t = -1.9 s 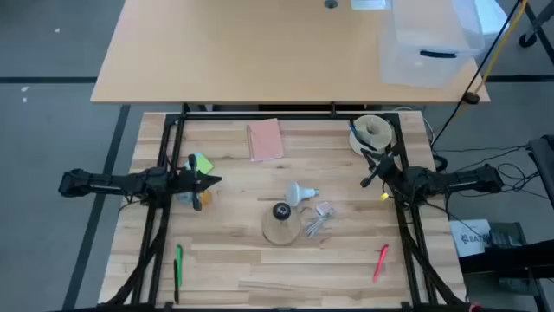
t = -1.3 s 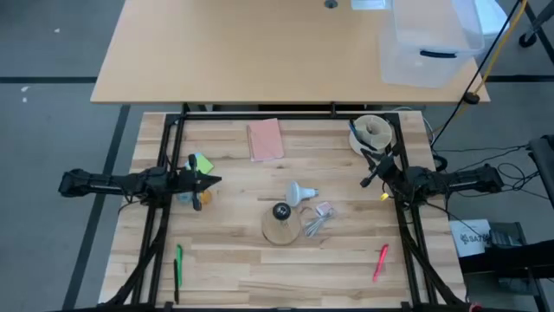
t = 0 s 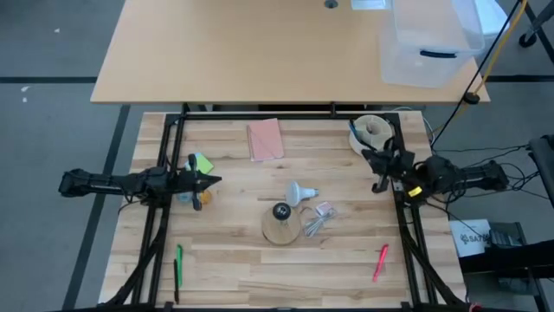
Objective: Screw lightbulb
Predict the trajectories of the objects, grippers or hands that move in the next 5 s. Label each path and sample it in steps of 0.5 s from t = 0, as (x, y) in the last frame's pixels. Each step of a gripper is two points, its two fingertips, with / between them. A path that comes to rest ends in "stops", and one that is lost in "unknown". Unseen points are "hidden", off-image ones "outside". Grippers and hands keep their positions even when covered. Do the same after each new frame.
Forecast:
white light bulb: (299, 193) (299, 193) (299, 193) (299, 193) (299, 193) (299, 193) (299, 193) (297, 189) (292, 182) (290, 160) (293, 152)
robot's left gripper: (223, 179)/(223, 179) (215, 168)/(215, 168) (213, 161)/(213, 161) (226, 183)/(226, 189) (229, 192)/(228, 198) (229, 192)/(228, 198) (229, 192)/(228, 198) (229, 192)/(228, 198) (229, 192)/(228, 198) (229, 192)/(228, 198) (228, 185)/(227, 191)
robot's right gripper: (360, 151)/(360, 151) (319, 150)/(319, 150) (307, 169)/(307, 169) (313, 181)/(313, 177) (310, 190)/(310, 181) (307, 198)/(306, 183) (301, 200)/(301, 187) (300, 197)/(300, 189) (294, 190)/(294, 182) (292, 168)/(293, 159) (294, 163)/(295, 153)

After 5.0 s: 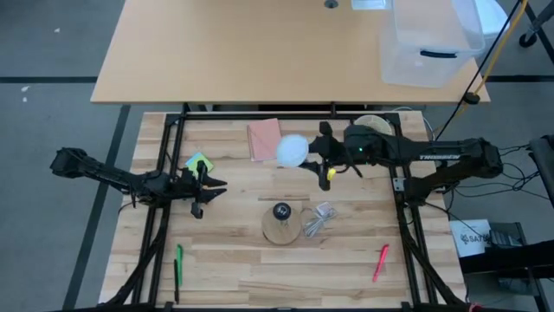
white light bulb: (293, 152) (280, 181) (277, 197) (278, 201) (278, 201) (278, 201) (284, 196) (301, 183) (317, 171) (320, 165) (326, 164)
lamp with round wooden base: (281, 224) (281, 224) (281, 224) (281, 224) (281, 224) (286, 213) (291, 203) (293, 200) (296, 197) stops
robot's left gripper: (228, 185)/(227, 191) (223, 182)/(221, 189) (240, 201)/(239, 207) (258, 230)/(256, 236) (272, 251)/(271, 254) (279, 236)/(279, 239) (284, 212)/(284, 214) (283, 212)/(283, 214) (283, 214)/(283, 216) (286, 214)/(285, 216) (288, 207)/(287, 209)
robot's right gripper: (294, 163)/(295, 153) (282, 192)/(282, 180) (276, 206)/(277, 194) (277, 206)/(278, 193) (277, 206)/(278, 193) (277, 206)/(278, 193) (278, 202)/(279, 190) (286, 182)/(291, 172) (304, 175)/(309, 164) (314, 174)/(316, 163) (321, 170)/(322, 159)

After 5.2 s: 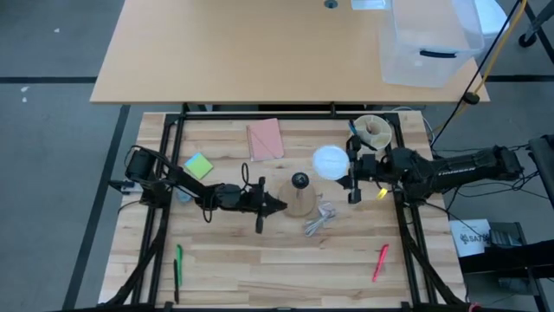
white light bulb: (331, 163) (319, 164) (310, 165) (306, 166) stops
robot's left gripper: (288, 204)/(288, 207) (296, 200)/(296, 202) (296, 197)/(296, 199) (296, 197)/(296, 199) (296, 197)/(296, 199) (296, 197)/(296, 199) (290, 194)/(290, 196) (285, 174)/(287, 186) (292, 169)/(294, 186) (278, 168)/(280, 174) (289, 160)/(289, 160)
robot's right gripper: (323, 173)/(323, 162) (309, 176)/(309, 166) (304, 173)/(304, 163) (300, 175)/(301, 165) (298, 177)/(298, 167) stops

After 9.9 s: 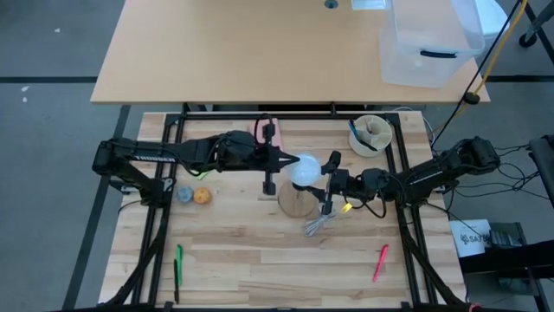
robot's left gripper: (299, 159)/(299, 159) (299, 154)/(299, 154) (300, 153)/(300, 153) (298, 150)/(298, 150) (295, 149)/(295, 149) (276, 145)/(276, 145) (271, 170)/(271, 170) (277, 181)/(277, 181) (278, 176)/(278, 176) (283, 174)/(283, 174) (284, 174)/(284, 174)
robot's right gripper: (300, 185)/(303, 171) (300, 185)/(303, 171) (300, 185)/(303, 171) (302, 183)/(305, 169) (308, 182)/(312, 165) (318, 177)/(320, 167) (321, 166)/(321, 165) (323, 159)/(323, 159) stops

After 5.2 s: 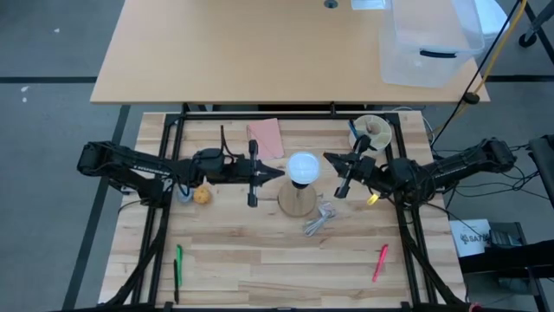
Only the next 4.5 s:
robot's left gripper: (284, 173)/(284, 173) (285, 177)/(285, 177) (286, 179)/(286, 179) (286, 174)/(286, 174) (286, 172)/(286, 172) (286, 171)/(286, 171) (286, 168)/(286, 168) (286, 165)/(286, 165) (288, 164)/(288, 164) (290, 160)/(290, 160)
robot's right gripper: (324, 152)/(324, 152) (321, 150)/(321, 150) (318, 151)/(318, 151) (318, 153)/(318, 153) (317, 155)/(317, 155) (317, 156)/(317, 156) (317, 158)/(317, 158) (317, 161)/(317, 161) (317, 164)/(317, 164) (316, 170)/(316, 170)

